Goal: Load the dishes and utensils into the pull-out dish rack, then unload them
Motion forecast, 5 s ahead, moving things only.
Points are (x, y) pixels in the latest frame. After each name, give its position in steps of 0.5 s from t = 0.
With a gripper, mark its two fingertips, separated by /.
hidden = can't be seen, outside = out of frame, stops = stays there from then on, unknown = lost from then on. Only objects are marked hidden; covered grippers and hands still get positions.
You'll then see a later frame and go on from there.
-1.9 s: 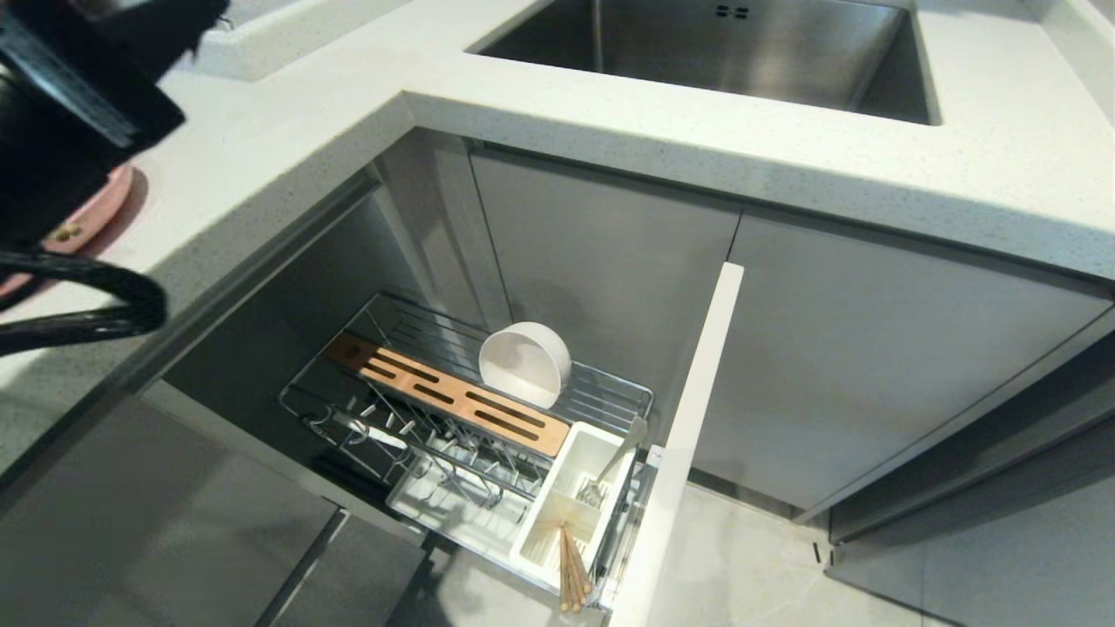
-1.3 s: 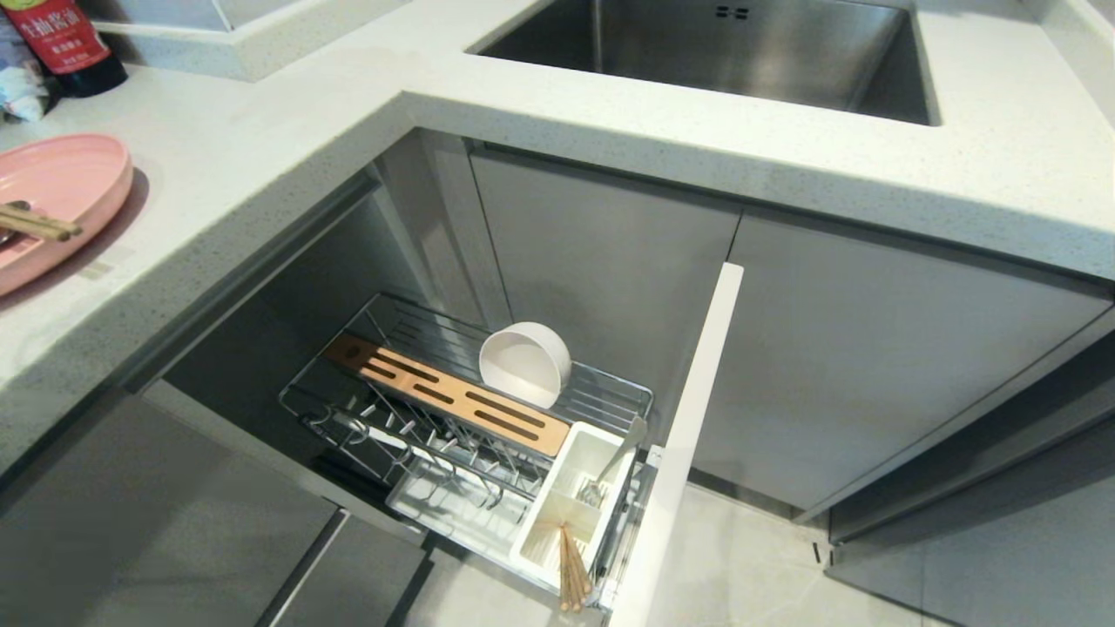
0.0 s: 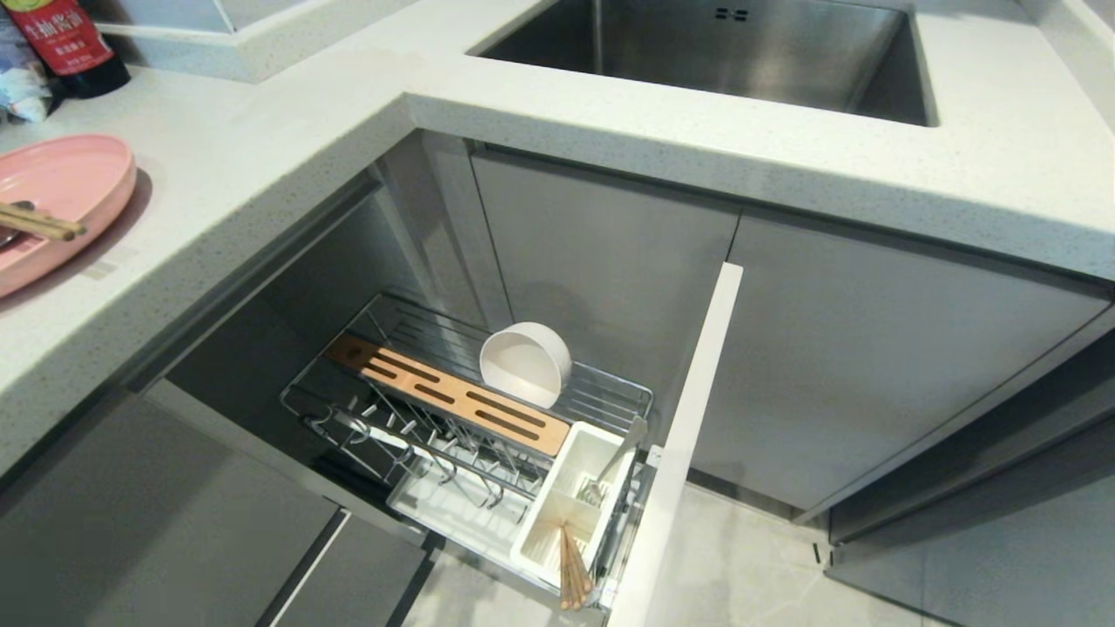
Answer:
robot's left gripper: outside outside outside outside outside outside outside outside outside outside/(53, 175) outside/(83, 180)

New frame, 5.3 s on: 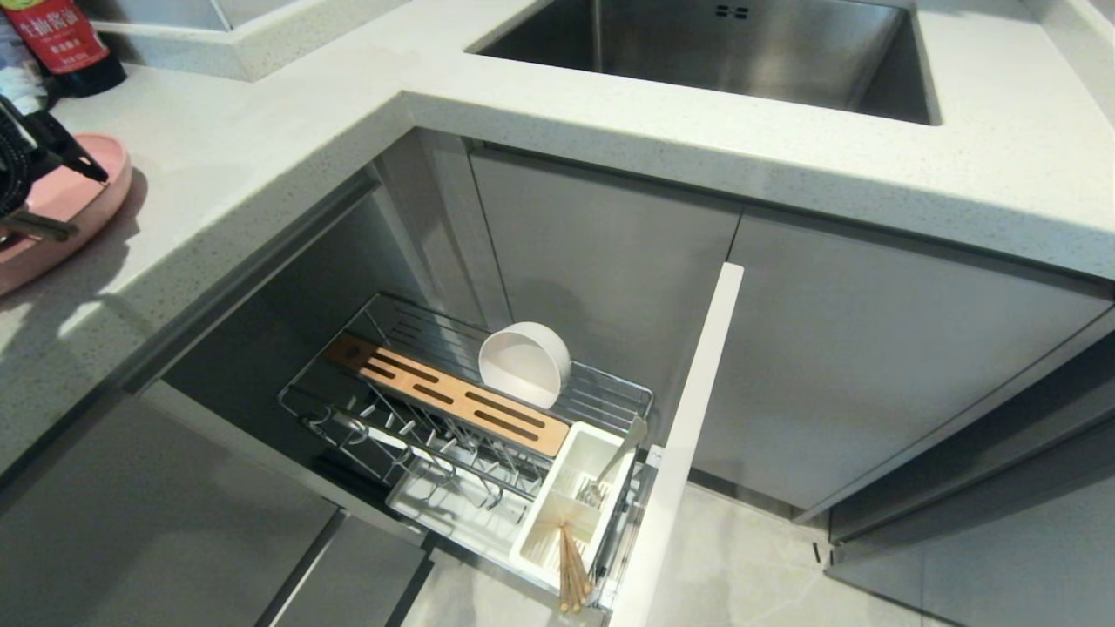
wooden chopstick: (31, 219) (31, 219) (31, 216) (10, 179) (15, 111) (40, 50) (163, 302) (250, 507) (399, 568) (440, 565) (475, 553)
wooden chopstick: (24, 225) (24, 225) (24, 223) (22, 199) (18, 193) (14, 195) (8, 196) (5, 202) hidden (5, 202) (5, 202)
robot's left gripper: outside/(95, 176) outside/(108, 175) outside/(69, 190) outside/(7, 181) outside (7, 82)/(11, 72) (140, 359)/(145, 356) (251, 560)/(257, 561) (388, 614)/(394, 617) (431, 609)/(437, 613) (469, 579)/(474, 582)

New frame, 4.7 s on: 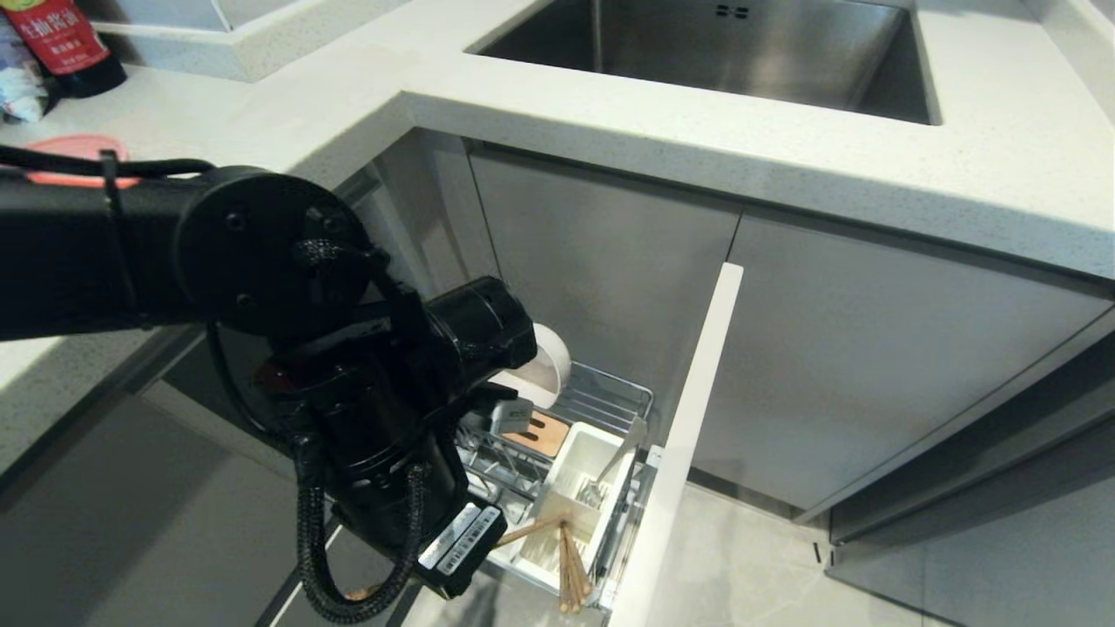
wooden chopstick: (453, 559) (494, 547) (510, 551) (518, 557) (525, 546) (537, 527) stops
robot's left gripper: (449, 590)/(454, 594) (483, 578)/(488, 582) (508, 582)/(513, 585) (516, 586)/(521, 588) (514, 581)/(525, 588) (491, 563)/(550, 597) (468, 529)/(529, 558) (423, 433)/(425, 433) (144, 110)/(145, 108) outside outside

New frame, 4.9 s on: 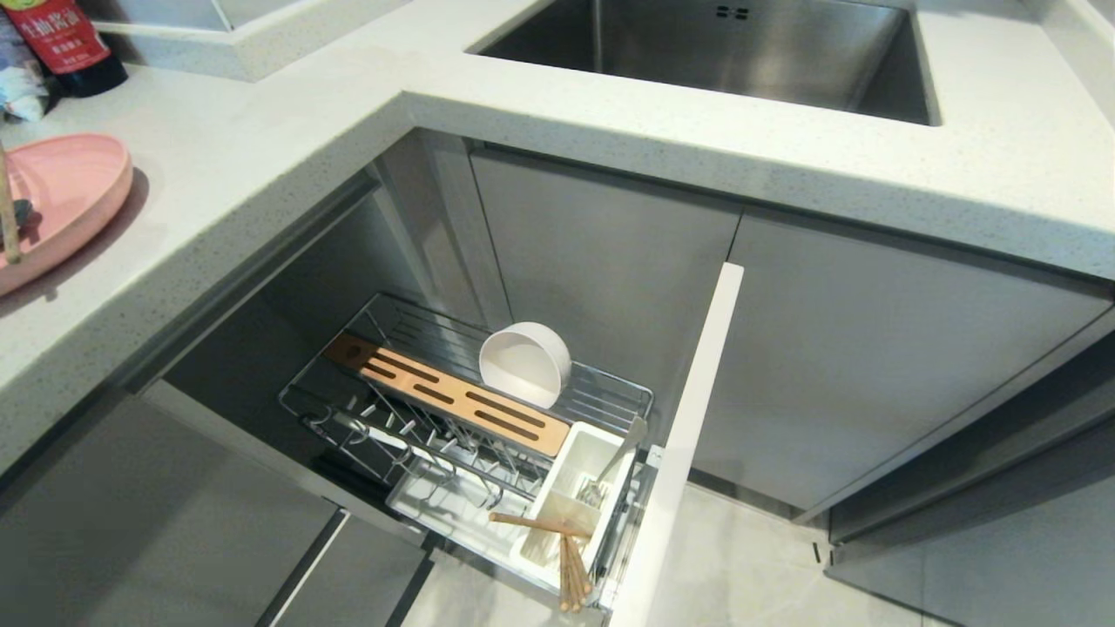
wooden chopstick: (5, 202) (5, 202) (5, 202) (5, 202) (5, 202) (5, 202) (2, 197) hidden hidden hidden (230, 336)
robot's left gripper: outside outside outside outside/(37, 200) outside/(68, 210) outside/(81, 211) outside/(36, 222) outside outside outside (215, 320)/(220, 318)

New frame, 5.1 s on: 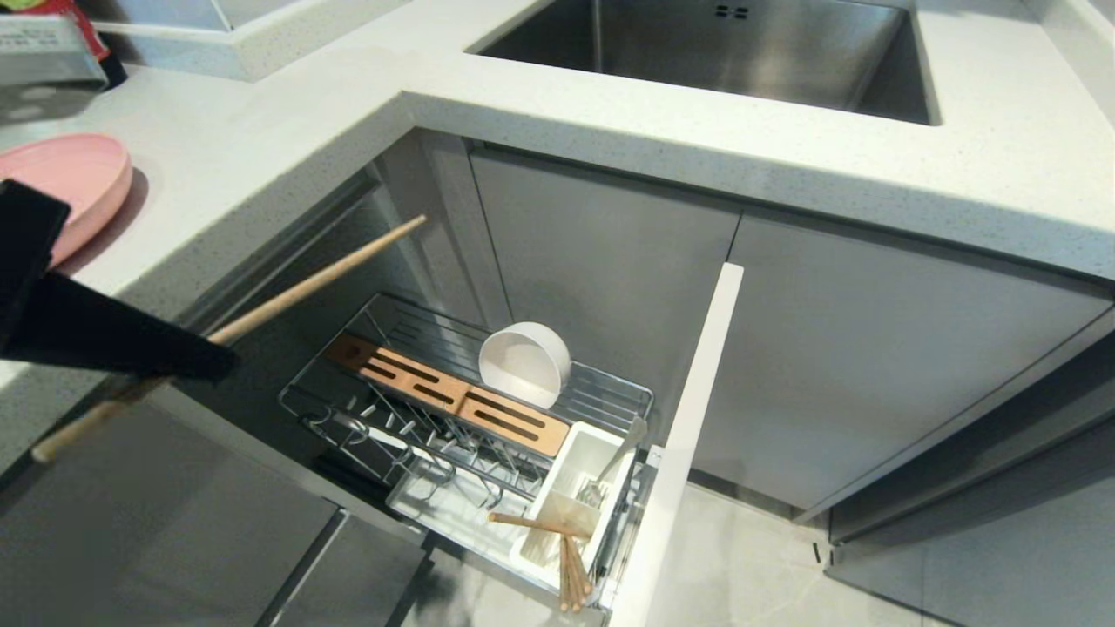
wooden chopstick: (230, 336) (276, 459) (388, 491) (427, 522) (460, 546) (486, 561) (507, 570) (512, 574) (514, 575) (508, 569) (506, 564)
robot's left gripper: (217, 360)/(223, 360) (244, 506)/(248, 509) (362, 525)/(367, 528) (403, 559)/(407, 562) (433, 579)/(438, 582) (457, 595)/(462, 598) (489, 602)/(494, 605) (498, 610)/(502, 612) (493, 606)/(505, 612) (463, 590)/(534, 622) (461, 552)/(559, 582)

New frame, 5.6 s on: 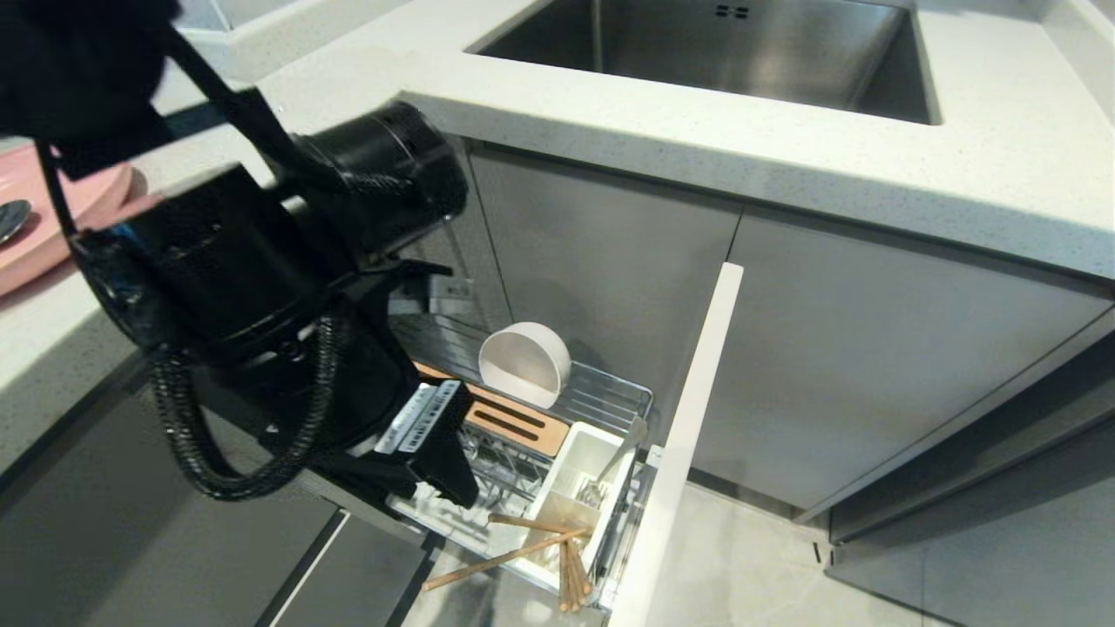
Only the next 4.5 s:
robot's left gripper: (417, 503)/(475, 517) (322, 340)/(324, 340) outside outside outside outside outside outside outside outside

